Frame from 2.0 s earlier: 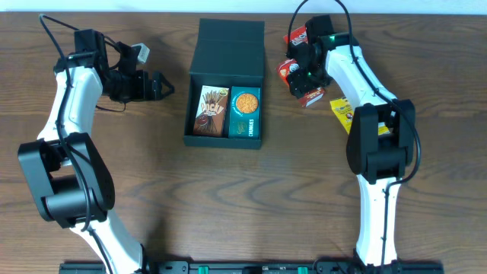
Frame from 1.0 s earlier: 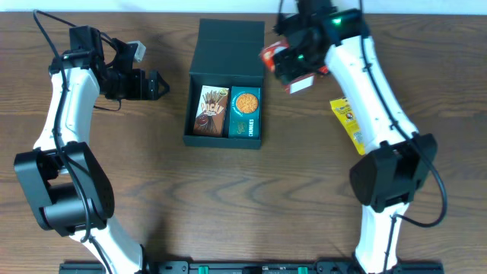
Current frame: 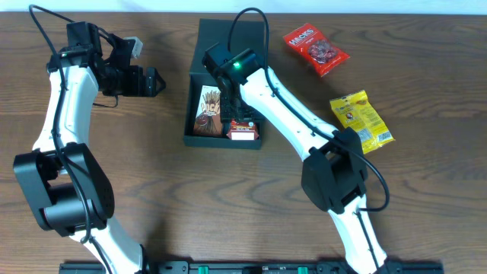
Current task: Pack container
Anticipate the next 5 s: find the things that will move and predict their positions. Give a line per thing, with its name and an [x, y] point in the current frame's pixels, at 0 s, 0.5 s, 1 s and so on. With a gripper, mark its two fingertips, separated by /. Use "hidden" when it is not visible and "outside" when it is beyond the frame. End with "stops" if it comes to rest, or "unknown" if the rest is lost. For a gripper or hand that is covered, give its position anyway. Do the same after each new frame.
robot's right gripper: [234, 119]/[256, 119] [232, 117]/[268, 117] [235, 100]/[271, 96] [260, 115]/[260, 115] [254, 136]/[254, 136] [250, 125]/[250, 125] [242, 117]/[242, 117] [247, 118]/[247, 118] [254, 115]/[254, 115] [268, 71]/[269, 71] [301, 21]/[337, 8]

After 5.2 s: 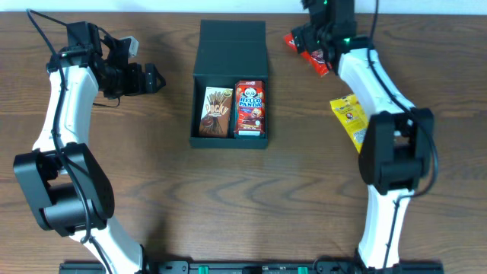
red Hacks candy bag: [316, 49] [317, 48] [318, 47] [313, 47] [279, 52] [245, 58] [220, 68] [209, 85] [207, 96] [211, 99] [215, 108]
robot's left gripper: [135, 84]/[164, 81] [136, 85]/[164, 80] [136, 85]/[164, 80] [135, 85]/[164, 80] [131, 81]/[161, 76] [105, 83]/[135, 75] [76, 91]/[106, 78] [76, 92]/[105, 77] [76, 92]/[105, 77] [88, 86]/[115, 75] [88, 86]/[115, 75]
robot's right gripper: [296, 33]/[329, 19] [309, 47]/[337, 36] [310, 60]/[330, 52] [315, 56]/[320, 55] [294, 40]/[299, 38] [257, 63]/[262, 64] [202, 97]/[208, 96] [209, 103]/[214, 103] [206, 114]/[211, 114] [211, 111]/[216, 111] [192, 109]/[229, 107]

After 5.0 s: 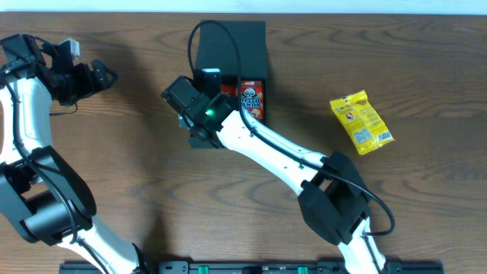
yellow Hacks candy bag: [361, 122] [361, 122] [361, 122] [361, 122] [361, 122] [361, 122] [357, 120] [328, 93] [259, 54] [225, 86] [205, 107]
robot's right gripper: [192, 109]/[229, 107] [234, 85]/[272, 73] [347, 88]/[388, 77] [328, 108]/[364, 96] [328, 114]/[352, 106] [334, 113]/[348, 108] [341, 111]/[341, 111] [320, 59]/[320, 59] [253, 45]/[253, 45] [225, 74]/[225, 74] [199, 90]/[199, 90]

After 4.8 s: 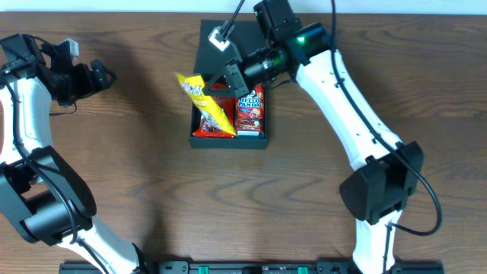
robot's left gripper: [86, 86]/[114, 75] [86, 87]/[114, 76] [86, 87]/[114, 76] [87, 87]/[114, 77] [86, 87]/[114, 76] [78, 91]/[106, 79] [84, 89]/[110, 77] [149, 59]/[168, 58] [170, 49]/[171, 49] [185, 59]/[185, 59] [196, 63]/[196, 63]
robot's right gripper: [203, 91]/[203, 91] [199, 97]/[199, 97] [226, 96]/[230, 96] [233, 77]/[233, 77] [219, 106]/[219, 106] [214, 119]/[214, 119] [211, 110]/[211, 110] [291, 36]/[291, 36] [281, 75]/[281, 75] [273, 75]/[273, 75] [267, 70]/[267, 70]

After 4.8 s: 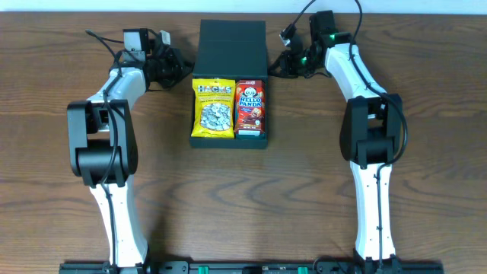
red Hello Panda box: [250, 109] [249, 106] [248, 105] [248, 104] [248, 111] [248, 119] [248, 119] [248, 119] [248, 119] hidden hidden
dark green box with hinged lid: [230, 85] [229, 84] [228, 83] [227, 76] [228, 76] [231, 79] [230, 79] [230, 79] [230, 79] [223, 114] [225, 125]
robot's left gripper: [196, 63]/[196, 63] [196, 63]/[196, 63] [192, 61]/[193, 61] [191, 54]/[192, 54] [197, 52]/[198, 52] [200, 52]/[200, 52] [196, 52]/[196, 52] [180, 42]/[180, 42] [162, 52]/[162, 52] [161, 93]/[161, 93] [169, 94]/[169, 93]
robot's right gripper: [269, 71]/[269, 71] [262, 66]/[262, 66] [259, 68]/[259, 68] [257, 65]/[257, 65] [254, 62]/[254, 62] [253, 59]/[253, 59] [254, 59]/[254, 59] [253, 59]/[253, 59] [244, 63]/[244, 63] [240, 62]/[240, 62] [238, 63]/[238, 63]

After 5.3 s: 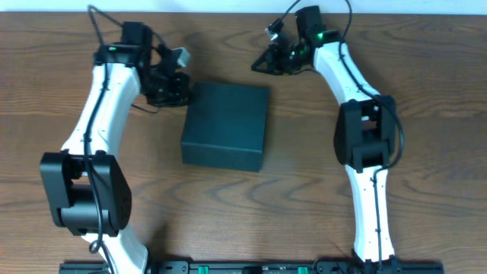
dark green box with hinged lid: [225, 126] [225, 126] [225, 126] [226, 126] [224, 126] [228, 111] [225, 107] stops
robot's left gripper: [197, 98]/[197, 98] [199, 103]/[200, 103] [206, 110]/[207, 110] [210, 118]/[211, 118] [210, 118]/[211, 119] [210, 119]/[211, 119] [210, 119]/[211, 119] [210, 119]/[211, 119] [210, 118]/[211, 118] [175, 67]/[176, 67] [166, 94]/[166, 93]
robot's right gripper: [258, 65]/[258, 65] [308, 60]/[308, 60] [309, 105]/[309, 105] [264, 151]/[264, 151] [238, 168]/[238, 168] [243, 142]/[243, 142] [244, 137]/[244, 137] [252, 137]/[252, 137] [268, 111]/[268, 111] [298, 74]/[298, 74] [280, 87]/[280, 87]

